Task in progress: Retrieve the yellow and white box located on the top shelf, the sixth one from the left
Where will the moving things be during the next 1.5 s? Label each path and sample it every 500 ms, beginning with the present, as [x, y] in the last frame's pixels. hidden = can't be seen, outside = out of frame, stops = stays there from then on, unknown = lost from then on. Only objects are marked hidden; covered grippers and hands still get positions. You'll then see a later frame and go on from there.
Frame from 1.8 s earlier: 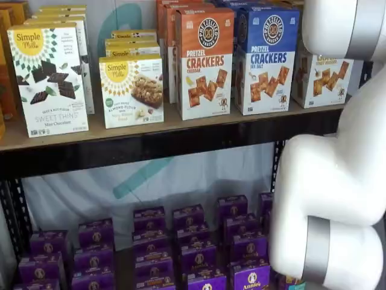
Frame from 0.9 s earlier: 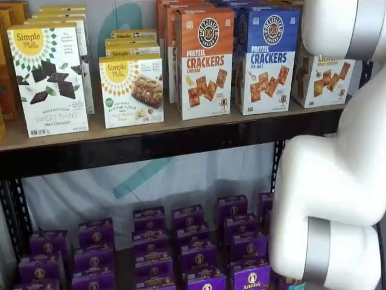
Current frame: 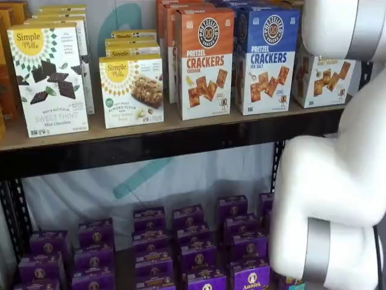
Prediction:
yellow and white pretzel cracker box: [327, 57] [334, 60] [345, 67] [344, 76]

